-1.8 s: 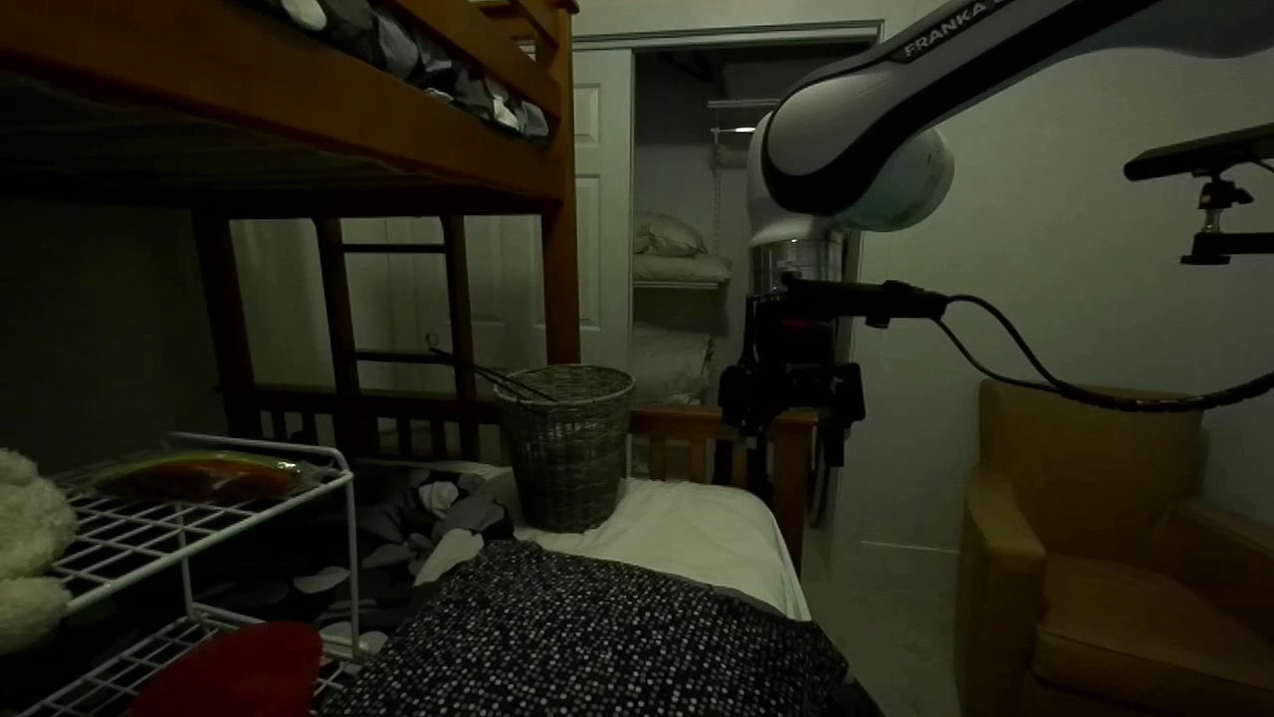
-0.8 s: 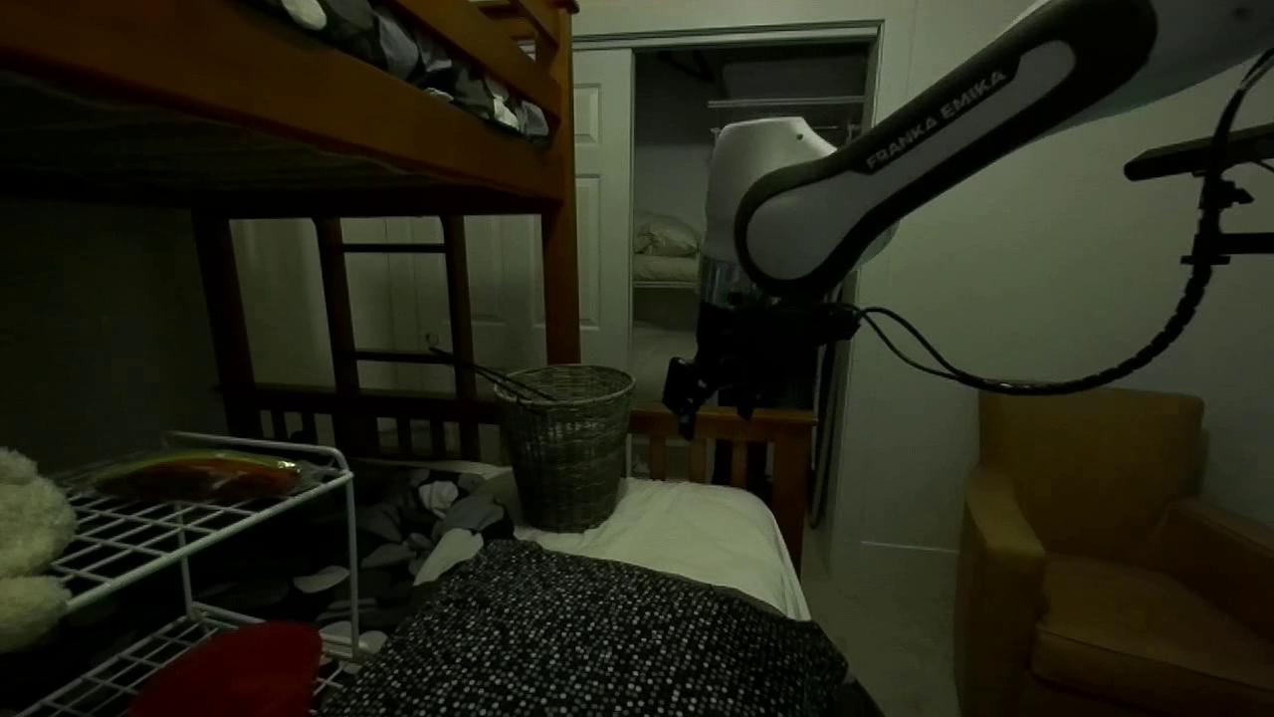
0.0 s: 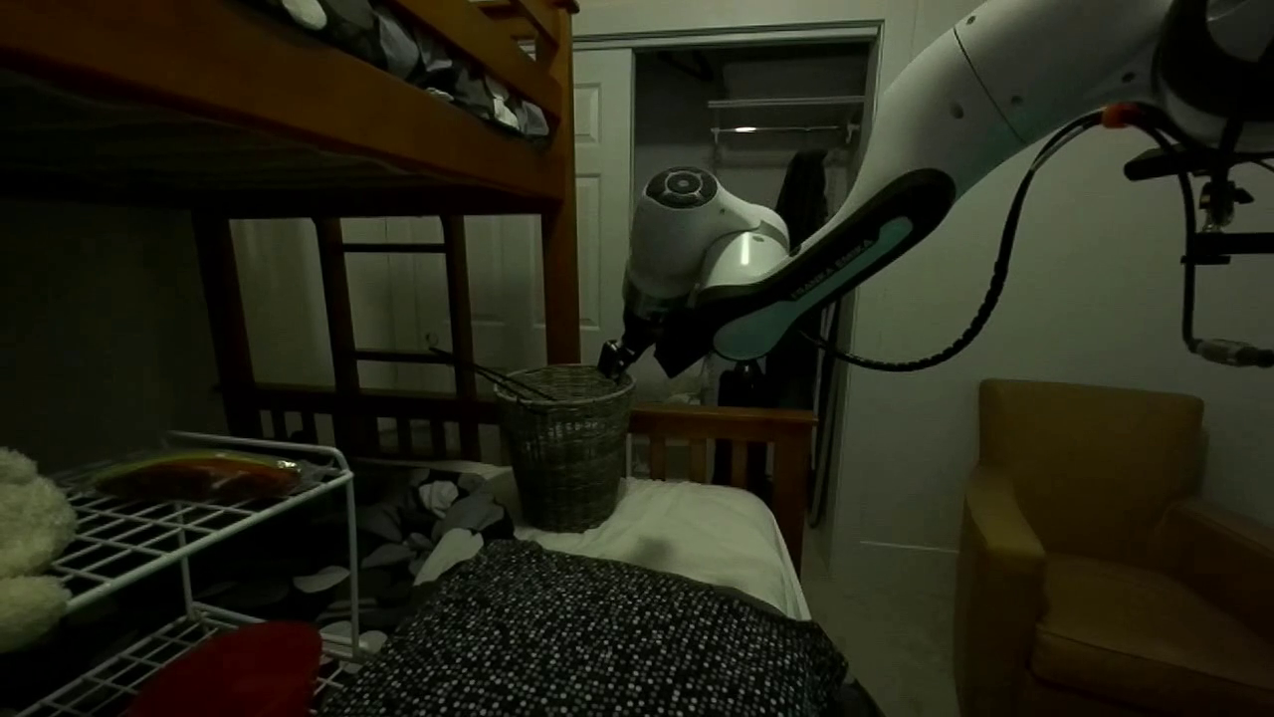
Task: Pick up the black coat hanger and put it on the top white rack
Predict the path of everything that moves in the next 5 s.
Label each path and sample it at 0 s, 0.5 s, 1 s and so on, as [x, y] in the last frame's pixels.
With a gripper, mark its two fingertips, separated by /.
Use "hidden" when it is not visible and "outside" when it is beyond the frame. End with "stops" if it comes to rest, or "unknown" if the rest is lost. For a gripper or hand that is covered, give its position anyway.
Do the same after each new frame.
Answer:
black coat hanger: [506, 384] [506, 384] [506, 384] [505, 382] [498, 365] [484, 329] [495, 321] [505, 312] [520, 322] [500, 335] [491, 355]
gripper: [658, 350]/[617, 379] [634, 345]/[592, 370] [576, 397]/[533, 415] [521, 408]/[500, 419] [493, 412]/[490, 414] [479, 374]/[476, 377] [476, 384]/[474, 387] [552, 280]/[550, 283] [576, 247]/[575, 251] [549, 256]/[548, 259] [566, 266]/[565, 269]

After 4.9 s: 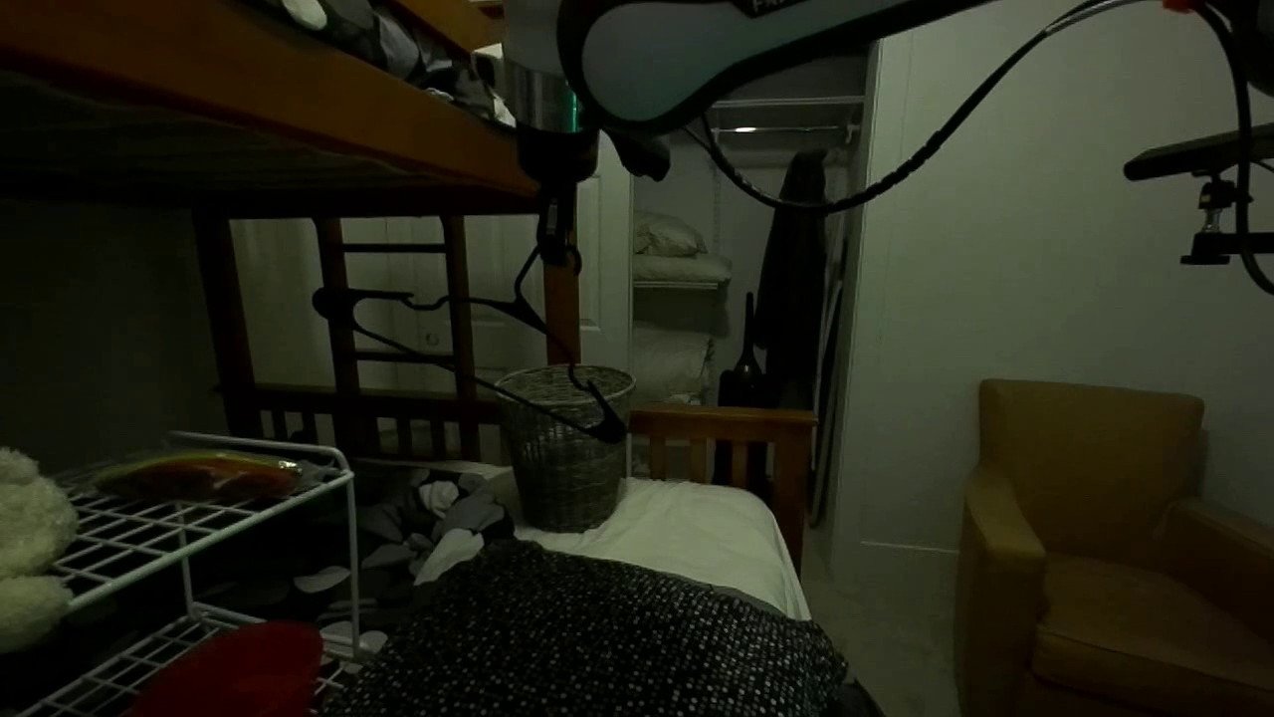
black coat hanger: [486, 345] [513, 413] [422, 394] [359, 426] [332, 447] [336, 460] [363, 466] [410, 470] [474, 473] [486, 476] [474, 461]
gripper: [560, 259]/[559, 263] [570, 332]/[568, 335] [502, 325]/[500, 328] [446, 340]/[444, 344] [420, 361]/[419, 364] [400, 372]/[399, 376] [400, 378]/[400, 382] [448, 355]/[449, 358] [476, 361]/[476, 364] [510, 372]/[510, 375] [475, 374]/[475, 378]

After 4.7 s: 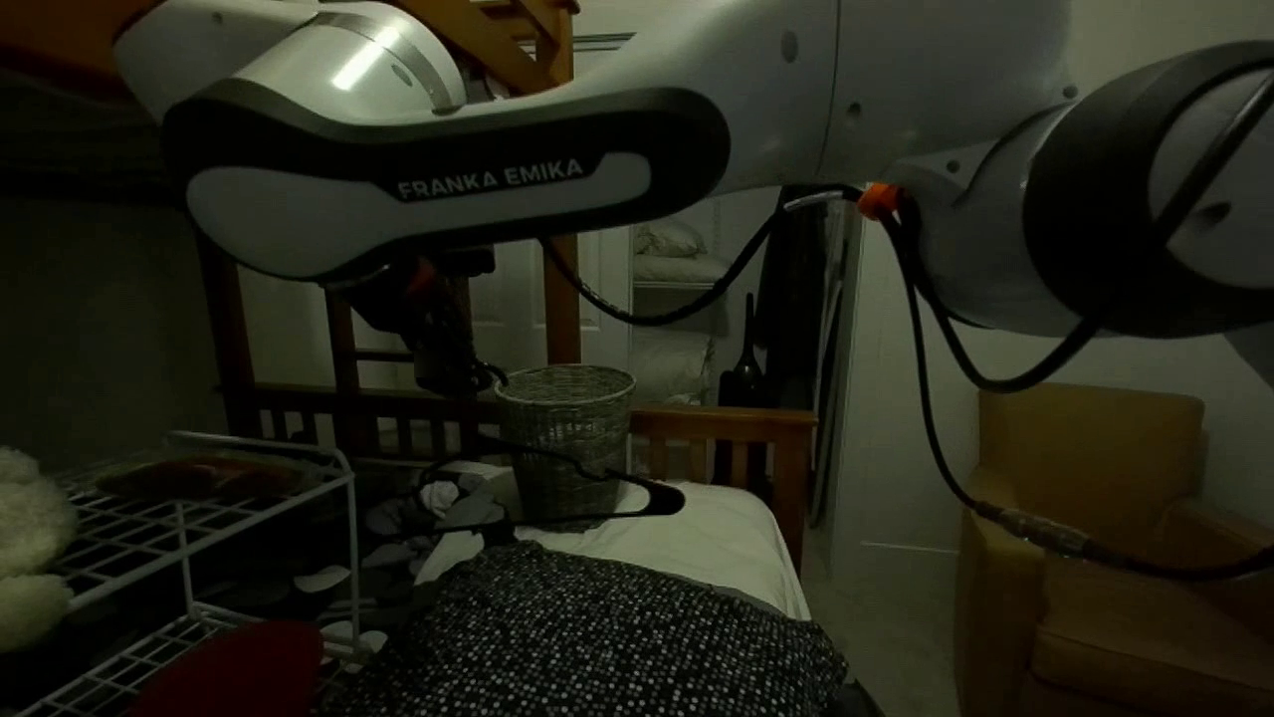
black coat hanger: [474, 478] [474, 447] [467, 402] [432, 333] [298, 256] [191, 211] [191, 219] [209, 276] [127, 291] [85, 289] [131, 250]
gripper: [485, 380]/[485, 384] [507, 347]/[507, 351] [461, 302]/[462, 306] [435, 211]/[436, 215] [285, 112]/[288, 118] [190, 59]/[193, 66] [193, 63]/[197, 70] [218, 107]/[221, 114] [66, 99]/[71, 106] [67, 125]/[71, 132] [156, 85]/[158, 93]

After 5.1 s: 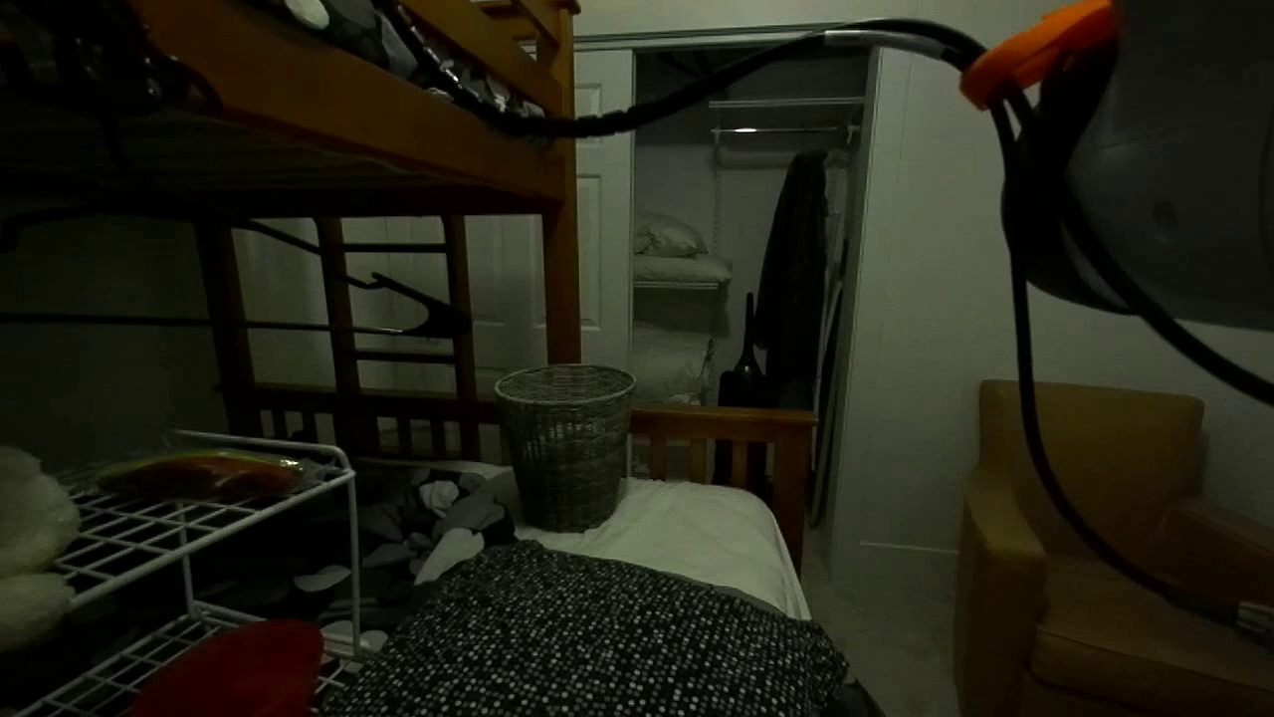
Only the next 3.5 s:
black coat hanger: [139, 243] [131, 249] [131, 347] [107, 405] [104, 460] stops
gripper: [173, 77]/[174, 85] [154, 42]/[154, 52] [125, 173]/[128, 181] outside/[26, 240] outside outside outside outside

